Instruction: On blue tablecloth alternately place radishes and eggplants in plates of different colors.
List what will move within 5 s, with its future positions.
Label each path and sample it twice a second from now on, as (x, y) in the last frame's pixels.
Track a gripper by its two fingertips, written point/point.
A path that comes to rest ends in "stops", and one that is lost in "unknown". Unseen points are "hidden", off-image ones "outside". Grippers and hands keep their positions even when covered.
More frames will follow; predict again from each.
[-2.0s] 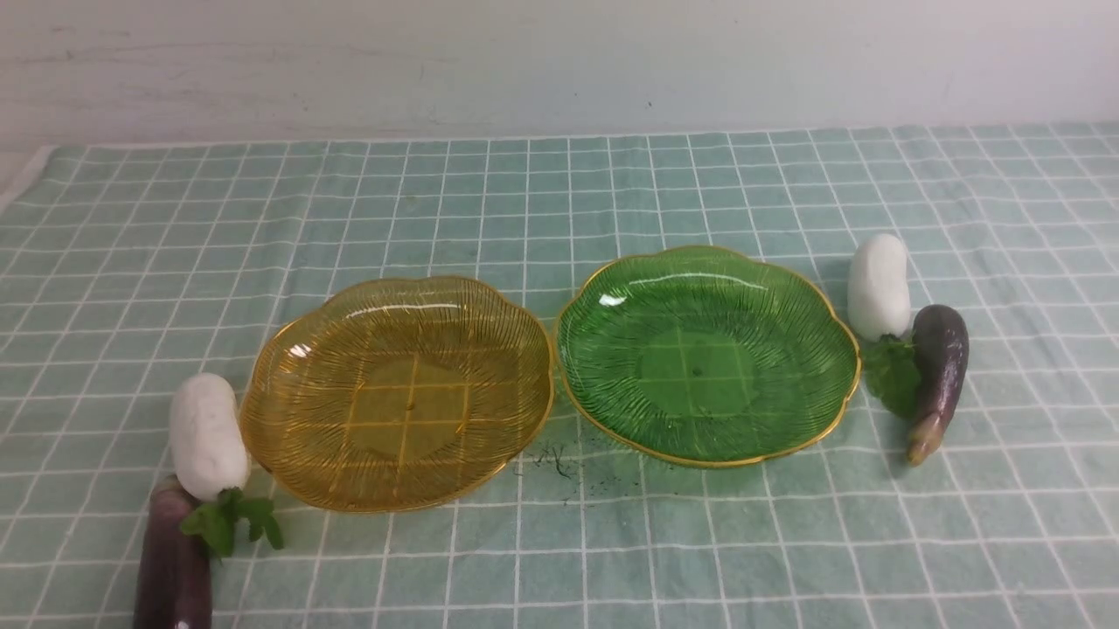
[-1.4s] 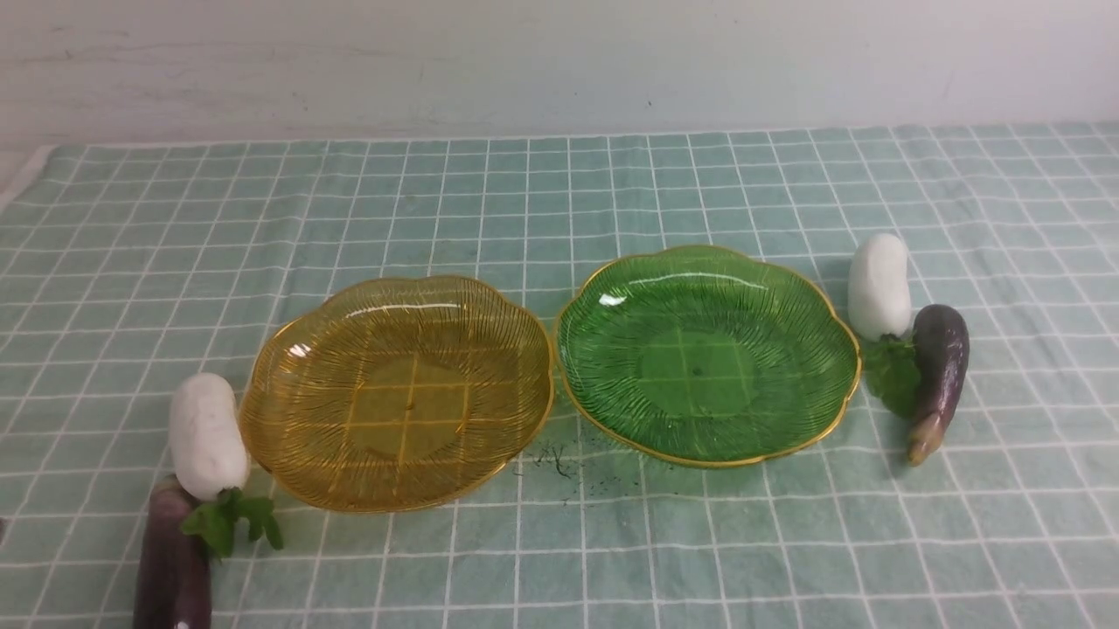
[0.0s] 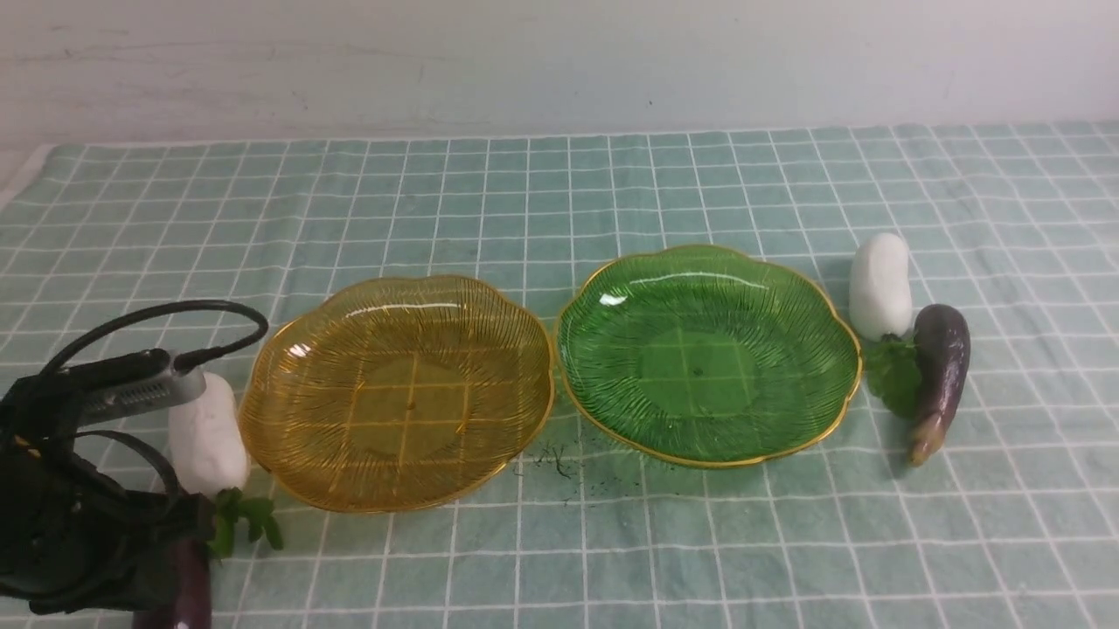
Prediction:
purple eggplant: (173, 573) (173, 573) (169, 543) (206, 389) (365, 372) (382, 398) (383, 410) stops
dark purple eggplant: (939, 377) (939, 377) (939, 377) (939, 377) (940, 379) (867, 357) (678, 288) (489, 324) (464, 382) (453, 388) (455, 386)
white radish with leaves: (215, 460) (215, 460) (214, 462) (203, 479) (203, 479) (203, 479) (203, 479) (203, 479) (203, 479) (196, 480) (197, 437)
robot's left gripper: (152, 591)/(167, 588) (123, 592)/(221, 579) (116, 610)/(179, 603) (177, 419)/(241, 423) (349, 404)/(399, 409) (337, 411)/(405, 420) (301, 346)/(306, 346) (104, 423)/(105, 423) (92, 416)/(130, 401) (139, 464)/(217, 426) (130, 418)/(191, 393)
robot's right gripper: outside (1075, 444)/(1075, 444) (1078, 372)/(1078, 372) (1020, 376)/(1038, 380) (906, 400)/(971, 418) (966, 356)/(1004, 366) (692, 312)/(725, 318) (474, 362)/(507, 362) (475, 348)/(538, 343) (613, 145)/(623, 142) (743, 97)/(750, 95)

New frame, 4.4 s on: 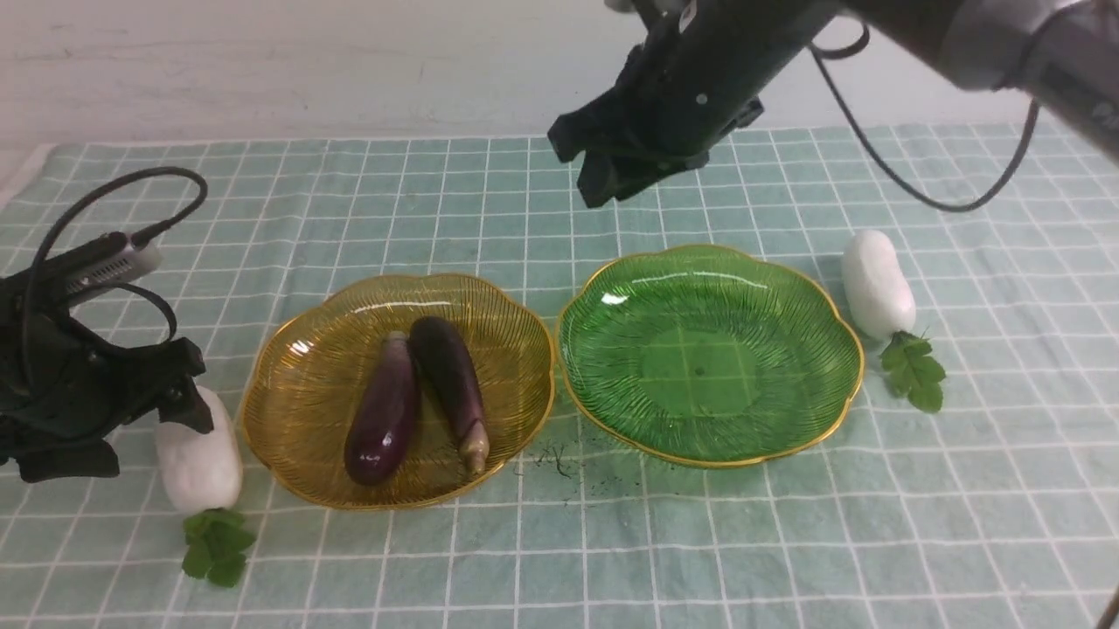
white radish with leaves: (203, 479) (170, 484) (306, 252) (578, 326) (729, 343) (754, 347) (718, 354) (697, 358) (685, 360) stops
white radish with leaves: (890, 313) (890, 313) (890, 313) (890, 313) (907, 318) (905, 203) (743, 265) (753, 321) (759, 351) stops
robot's left gripper: (128, 463)/(210, 426) (144, 455)/(203, 429) (300, 226)/(359, 211) (629, 311)/(683, 307) (617, 345)/(693, 337) (494, 183)/(494, 183) (342, 270)/(342, 270) (295, 340)/(295, 340) (246, 422)/(246, 422) (285, 392)/(285, 392) (121, 401)/(121, 401)
robot's right gripper: (596, 176)/(612, 172) (694, 113)/(701, 110) (938, 71)/(947, 71) (882, 245)/(938, 253) (855, 304)/(909, 313) (833, 142)/(890, 155) (648, 304)/(702, 309) (651, 267)/(720, 273) outside outside outside

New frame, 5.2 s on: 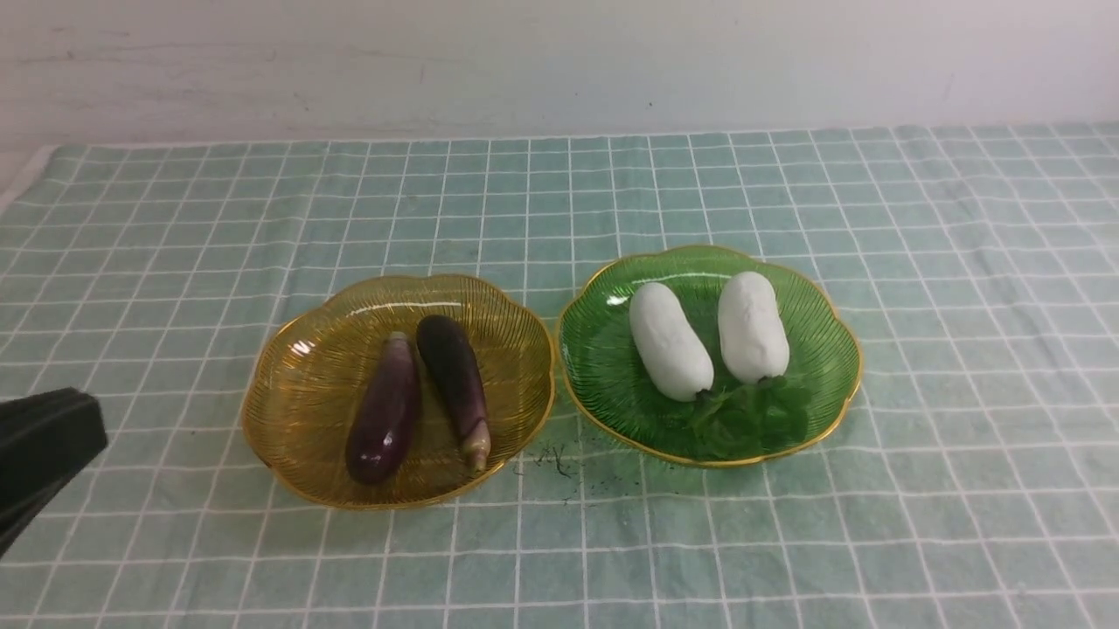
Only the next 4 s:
robot's left gripper: (57, 459)/(57, 459) (37, 477)/(37, 477) (59, 593)/(59, 593) outside stops

